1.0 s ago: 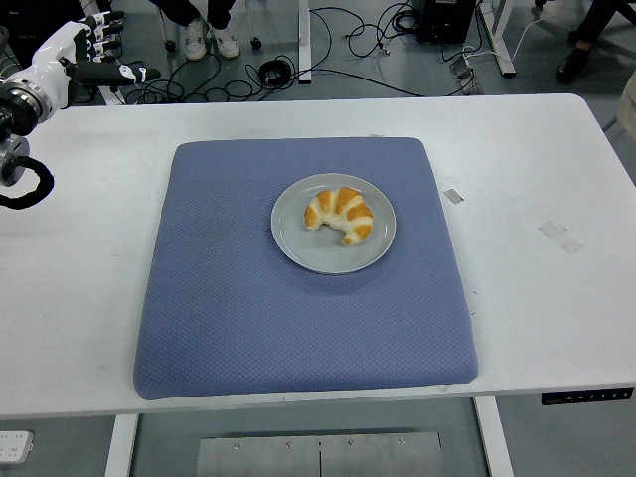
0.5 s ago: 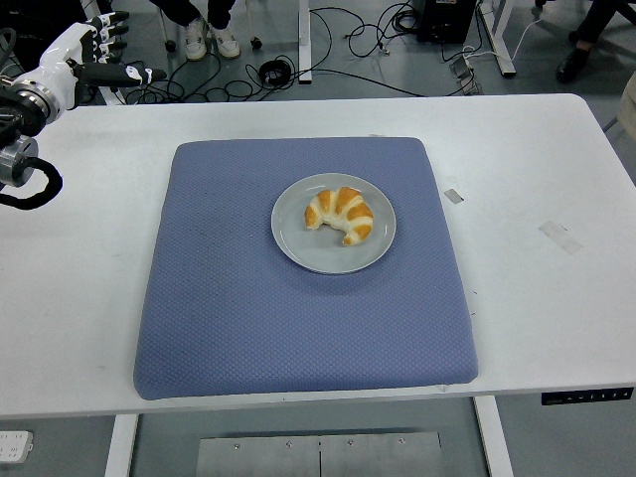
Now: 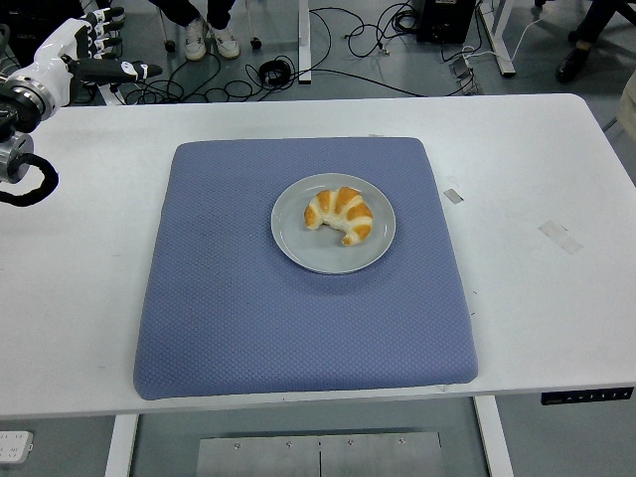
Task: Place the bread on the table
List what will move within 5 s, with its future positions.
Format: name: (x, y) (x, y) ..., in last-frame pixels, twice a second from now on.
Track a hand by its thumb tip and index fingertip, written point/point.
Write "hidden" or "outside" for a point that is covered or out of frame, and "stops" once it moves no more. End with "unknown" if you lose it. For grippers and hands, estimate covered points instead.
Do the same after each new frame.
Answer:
white and black robot hand: (162, 71)/(124, 11) (198, 63)/(167, 3) (228, 83)/(209, 6) (260, 120)/(252, 41) (301, 166)/(312, 85) (307, 198)/(331, 119) (313, 215)/(344, 141) (314, 225)/(347, 157) (324, 230)/(355, 172) (331, 233)/(360, 180) (327, 227)/(350, 189)

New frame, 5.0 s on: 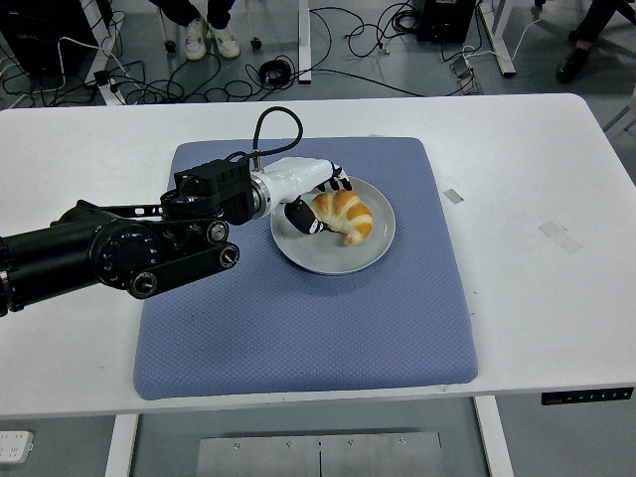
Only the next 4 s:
striped croissant: (340, 216) (340, 217) (313, 194) (259, 166) (233, 161) (220, 169) (204, 174) stops
white and black robot hand: (327, 228)/(350, 189) (329, 224)/(352, 192) (303, 201)/(324, 169) (249, 175)/(267, 141) (224, 169)/(241, 136) (211, 177)/(229, 144) (200, 184)/(216, 143) (204, 175)/(215, 103) (208, 130)/(200, 47)

